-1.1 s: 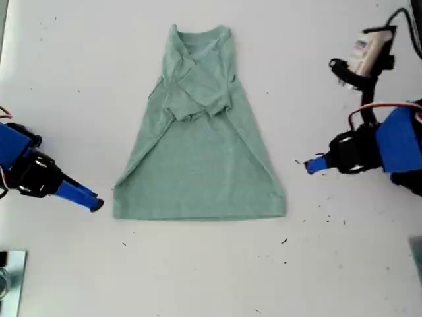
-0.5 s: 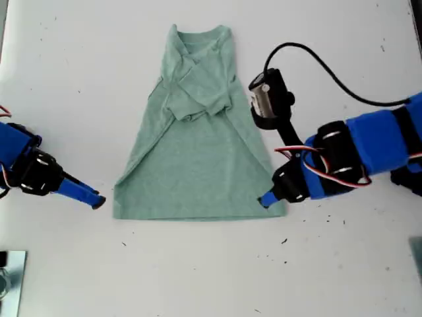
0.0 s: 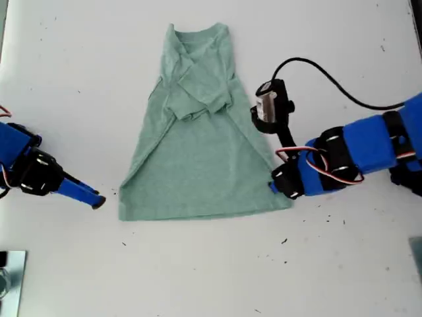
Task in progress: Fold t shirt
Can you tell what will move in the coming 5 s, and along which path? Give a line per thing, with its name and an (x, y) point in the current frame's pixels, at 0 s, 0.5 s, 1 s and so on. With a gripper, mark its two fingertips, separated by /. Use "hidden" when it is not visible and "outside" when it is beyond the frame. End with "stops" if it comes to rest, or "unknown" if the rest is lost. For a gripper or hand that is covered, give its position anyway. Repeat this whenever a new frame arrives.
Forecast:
green t-shirt: (201, 142) (213, 148) (206, 144) (203, 142) (201, 141) (201, 141) (201, 141) (201, 141) (201, 141) (196, 145) (195, 143)
robot's left gripper: (96, 198)/(99, 203) (96, 198)/(99, 203) (96, 198)/(99, 203) (97, 198)/(100, 202) (97, 197)/(103, 197) (96, 197)/(96, 197) (99, 183)/(99, 183) (114, 194)/(114, 194) (136, 202)/(153, 204) (141, 202)/(145, 203) (150, 199)/(150, 199)
robot's right gripper: (281, 181)/(279, 183) (295, 175)/(294, 176) (242, 183)/(241, 183) (220, 202)/(204, 215) (268, 167)/(258, 174) (327, 145)/(324, 146) (328, 143)/(326, 143) stops

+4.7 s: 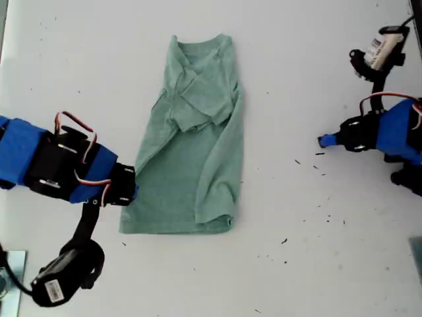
green t-shirt: (191, 148) (199, 139) (200, 139) (200, 139) (200, 139) (200, 139) (200, 139) (201, 140) (202, 166) (197, 155) (193, 133)
robot's left gripper: (131, 198)/(132, 198) (189, 205)/(190, 205) (194, 202)/(210, 210) (122, 159)/(123, 159) (110, 170)/(111, 170) (162, 207)/(179, 212) (167, 211)/(185, 218) (178, 221)/(180, 222) (185, 252)/(186, 253) (183, 235)/(183, 236) (166, 133)/(168, 133)
robot's right gripper: (325, 141)/(323, 141) (325, 141)/(323, 141) (325, 141)/(323, 141) (325, 141)/(323, 141) (325, 147)/(323, 148) (250, 183)/(226, 200) (238, 199)/(215, 215) (239, 206)/(236, 209) (242, 225)/(240, 227) (226, 185)/(224, 187) (213, 104)/(207, 108)

